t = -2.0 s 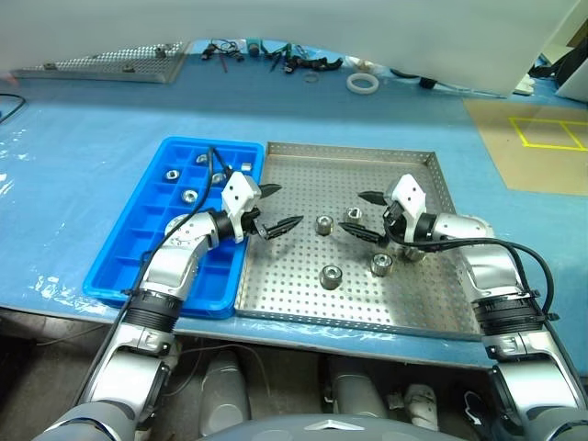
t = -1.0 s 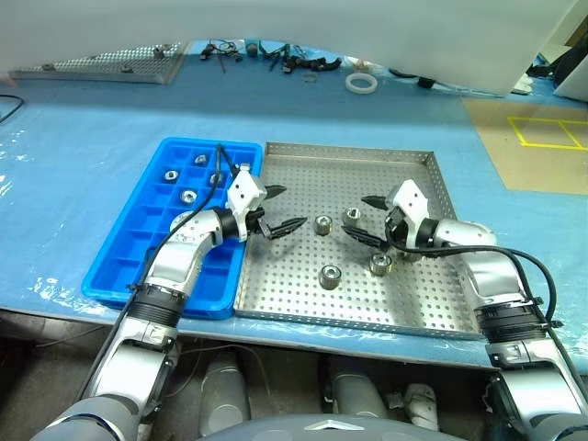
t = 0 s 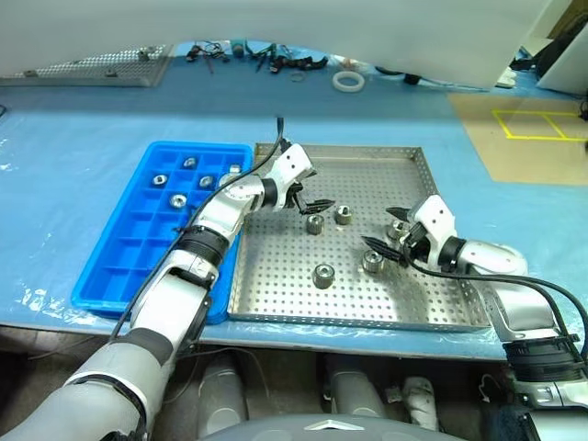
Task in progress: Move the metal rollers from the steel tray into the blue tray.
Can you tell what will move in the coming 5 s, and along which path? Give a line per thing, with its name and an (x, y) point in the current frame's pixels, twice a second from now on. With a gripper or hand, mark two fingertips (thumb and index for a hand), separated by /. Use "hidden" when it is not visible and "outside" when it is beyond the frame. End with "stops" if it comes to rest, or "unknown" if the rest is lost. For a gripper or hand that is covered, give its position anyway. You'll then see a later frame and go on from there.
metal roller: (314, 224) (316, 213) (321, 199) (282, 164) (228, 175) (183, 197) (162, 217) (148, 223) (133, 231) (106, 248) (109, 246)
metal roller: (343, 215) (339, 214) (338, 213) hidden hidden hidden hidden hidden (335, 213) (314, 211) (304, 186)
metal roller: (323, 276) (321, 275) (321, 275) (326, 276) (334, 278) (338, 279) (339, 280) (329, 278) (318, 275) (302, 272) (305, 271)
metal roller: (372, 262) (370, 260) (369, 259) (375, 261) (383, 266) (388, 269) (388, 269) (378, 264) (367, 258) (346, 250) (350, 249)
metal roller: (397, 230) (393, 227) (392, 227) hidden hidden hidden hidden hidden (389, 226) (366, 216) (368, 218)
metal roller: (405, 245) (402, 243) (402, 243) (407, 247) hidden hidden hidden hidden (397, 242) (375, 231) (378, 231)
white backdrop sheet: (280, 30) (275, 30) (274, 30) (282, 30) (296, 31) (303, 32) (305, 32) (288, 31) (269, 28) (239, 26) (242, 26)
left gripper: (317, 173)/(335, 202) (319, 183)/(334, 206) (321, 189)/(332, 205) (280, 159)/(296, 170) (225, 170)/(242, 177) (177, 194)/(195, 199) (163, 201)/(192, 205) (242, 187)/(268, 200) (316, 174)/(339, 196) (321, 198)/(334, 213) (311, 176)/(326, 186)
right gripper: (385, 209)/(361, 236) (384, 210)/(359, 236) (378, 206)/(354, 232) (322, 183)/(303, 211) (295, 181)/(279, 209) (292, 186)/(277, 214) (304, 188)/(288, 216) (363, 189)/(338, 212) (414, 198)/(381, 216) (424, 206)/(389, 222) (373, 174)/(345, 193)

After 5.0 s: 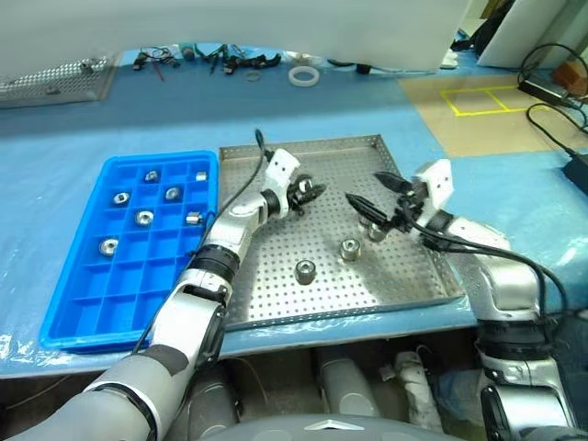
metal roller: (109, 246) (173, 211) (181, 207) (189, 203) (179, 208) (159, 219) (139, 229) (146, 225) (155, 220) (188, 205) (193, 202)
metal roller: (304, 186) (230, 187) (195, 217) (161, 247) (142, 261) (127, 275) (113, 290) (118, 284) (126, 278) hidden hidden
metal roller: (305, 271) (346, 281) (352, 284) (358, 286) (351, 283) (336, 279) (322, 275) (294, 243) (258, 203) (197, 215) (187, 223)
metal roller: (350, 249) (396, 272) hidden hidden hidden hidden (369, 259) (376, 262) (384, 266) (404, 280) hidden
metal roller: (368, 218) hidden hidden (449, 254) (436, 247) (414, 237) (392, 227) hidden hidden hidden (450, 255)
metal roller: (378, 231) hidden hidden (456, 271) (443, 264) (422, 254) (401, 243) hidden hidden hidden (457, 272)
white backdrop sheet: (242, 26) (311, 31) (320, 32) (329, 33) (317, 33) (295, 32) (273, 31) (284, 39) (298, 48) (322, 53) (323, 49)
left gripper: (311, 176)/(326, 186) (231, 172)/(250, 180) (192, 200)/(213, 203) (153, 228)/(176, 225) (181, 229)/(212, 236) (254, 234)/(272, 255) (326, 238)/(333, 274) (291, 224)/(302, 250) (254, 194)/(271, 206) (188, 209)/(213, 214) (181, 212)/(213, 216)
right gripper: (373, 174)/(345, 193) (292, 174)/(277, 201) (283, 181)/(271, 210) (274, 189)/(265, 218) (298, 195)/(286, 223) (338, 202)/(319, 227) (378, 209)/(352, 232) (353, 200)/(331, 224) (321, 189)/(304, 215) (280, 189)/(272, 220) (284, 196)/(276, 226)

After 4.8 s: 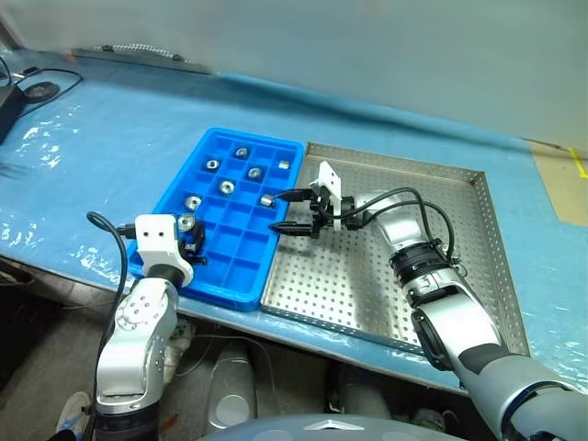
metal roller: (193, 202) hidden (147, 224) (146, 225) (172, 212) (194, 202) (202, 199) (193, 201) (139, 227) stops
metal roller: hidden (154, 255) (129, 276) (118, 284) hidden hidden hidden (157, 252) (111, 288) (114, 289) (117, 288)
metal roller: (187, 223) hidden (159, 260) (157, 261) (180, 248) hidden hidden hidden (153, 262) stops
metal roller: hidden (405, 280) (385, 266) (362, 234) (304, 213) (266, 211) (255, 213) hidden (192, 230) (191, 231) (197, 232)
metal roller: (450, 255) hidden hidden hidden (447, 253) (450, 255) (457, 259) hidden (394, 229) (394, 238) (396, 241)
metal roller: (457, 272) hidden hidden hidden (457, 271) (460, 274) (467, 278) hidden (408, 244) (405, 255) (410, 256)
white backdrop sheet: (324, 51) (322, 46) (297, 44) (286, 42) (307, 43) (327, 45) (335, 47) (326, 45) (276, 44) (277, 45) (280, 48)
left gripper: (177, 219)/(201, 221) (187, 202)/(230, 209) (272, 186)/(302, 208) (291, 180)/(316, 205) (228, 196)/(260, 218) (200, 205)/(237, 225) (214, 202)/(250, 221) (254, 192)/(284, 213) (318, 191)/(339, 220) (311, 195)/(332, 223) (313, 193)/(335, 222)
right gripper: (274, 196)/(267, 226) (300, 198)/(288, 227) (351, 221)/(334, 249) (352, 215)/(339, 234) (291, 203)/(288, 218) (259, 195)/(257, 215) (260, 184)/(251, 210) (323, 170)/(302, 193) (404, 206)/(379, 212) (390, 220)/(374, 227) (394, 199)/(371, 212)
human hand: outside outside (530, 74)/(542, 84) (527, 71)/(538, 81) outside outside outside outside (522, 48)/(527, 58) outside outside

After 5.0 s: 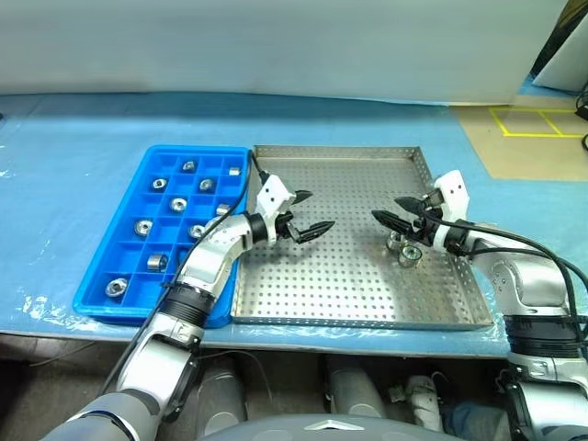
metal roller: (396, 241) (387, 210) (378, 179) (366, 152) (363, 157) (360, 163) (357, 150) (356, 147) (355, 148) (352, 149) (338, 149)
metal roller: (410, 256) (397, 227) (384, 198) (369, 176) (365, 181) (362, 186) (359, 176) (358, 173) (357, 173) (348, 172) (307, 163)
left gripper: (313, 193)/(335, 222) (316, 193)/(338, 221) (318, 192)/(341, 220) (331, 187)/(355, 212) (342, 178)/(367, 202) (353, 168)/(379, 191) (354, 182)/(383, 201) (353, 176)/(382, 193) (351, 170)/(379, 187) (343, 164)/(366, 178) (306, 155)/(326, 165)
right gripper: (394, 199)/(371, 212) (387, 182)/(368, 192) (379, 165)/(365, 173) (372, 148)/(358, 154) (370, 155)/(355, 159) (367, 161)/(353, 164) (364, 149)/(349, 154) (363, 146)/(349, 151) (362, 146)/(348, 151) (359, 147)/(345, 152) (345, 147)/(331, 152)

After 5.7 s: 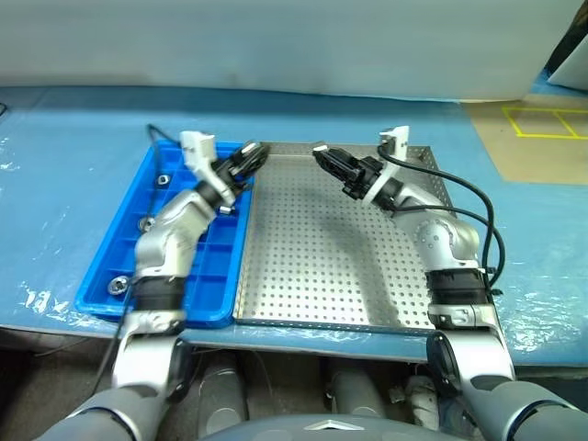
metal roller: (146, 224) (178, 209) (188, 204) (188, 204) (186, 203) (185, 204) (179, 208) (164, 214) (149, 221) hidden hidden
metal roller: hidden (226, 219) (235, 216) (235, 215) (233, 215) (231, 217) hidden hidden (383, 242) (357, 226) (314, 202)
metal roller: (320, 150) (268, 187) (248, 220) (251, 221) (246, 235) (244, 243) (241, 248) (229, 251) (217, 255) (218, 255) (226, 253)
metal roller: (250, 151) (210, 225) (191, 259) (216, 268) (211, 270) (210, 270) (207, 273) (195, 281) (183, 289) (184, 288) (190, 282)
white backdrop sheet: (288, 46) (311, 47) (320, 47) (320, 47) (319, 47) (318, 47) (313, 47) (300, 48) (287, 49) (289, 49) (298, 49)
left gripper: (254, 143)/(269, 147) (213, 218)/(232, 232) (192, 251)/(212, 263) (197, 243)/(227, 266) (198, 235)/(228, 258) (205, 224)/(237, 244) (225, 209)/(255, 231) (252, 200)/(277, 224) (279, 191)/(300, 218) (263, 193)/(287, 218) (228, 198)/(258, 221)
right gripper: (324, 148)/(312, 152) (274, 182)/(265, 193) (250, 213)/(244, 228) (254, 215)/(249, 230) (250, 228)/(245, 243) (245, 232)/(242, 254) (263, 224)/(258, 254) (312, 212)/(299, 236) (361, 201)/(339, 219) (351, 200)/(332, 216) (306, 188)/(294, 202)
human hand: outside outside outside (287, 96)/(263, 90) (230, 200)/(216, 199) (226, 200)/(214, 200) (213, 168)/(204, 165) outside outside outside outside

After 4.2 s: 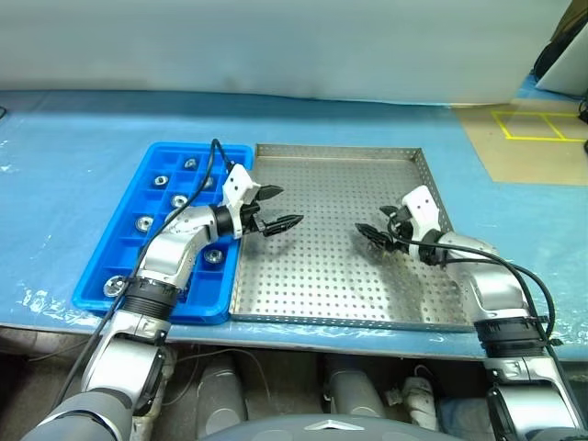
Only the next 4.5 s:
metal roller: (144, 223) hidden hidden (187, 204) (204, 198) (220, 192) hidden hidden (165, 211) (166, 210)
metal roller: (115, 287) hidden hidden hidden hidden (185, 240) hidden hidden (133, 268) (133, 268)
metal roller: (382, 241) (339, 216) (297, 192) (275, 197) (267, 204) (259, 212) (243, 216) (232, 219) hidden hidden
metal roller: (213, 256) (221, 254) (229, 252) (247, 247) (260, 244) (273, 241) (256, 242) (238, 245) (229, 248) (230, 248)
metal roller: (180, 291) (187, 285) (193, 279) (212, 270) (225, 265) (238, 259) (222, 264) (205, 270) (196, 275) (196, 275)
white backdrop sheet: (283, 49) (292, 49) (301, 49) (320, 48) (334, 49) (349, 50) (331, 49) (312, 48) (302, 48) (302, 48)
left gripper: (284, 189)/(304, 217) (249, 195)/(275, 219) (214, 200)/(246, 221) (196, 211)/(232, 230) (194, 214)/(231, 233) (192, 218)/(231, 235) (210, 200)/(245, 218) (231, 188)/(262, 205) (243, 180)/(274, 196) (243, 172)/(274, 189)
right gripper: (379, 208)/(355, 224) (333, 195)/(317, 210) (288, 183)/(279, 197) (266, 184)/(259, 203) (260, 185)/(252, 209) (254, 186)/(244, 215) (277, 176)/(263, 202) (308, 170)/(290, 193) (326, 170)/(304, 192) (318, 165)/(297, 188)

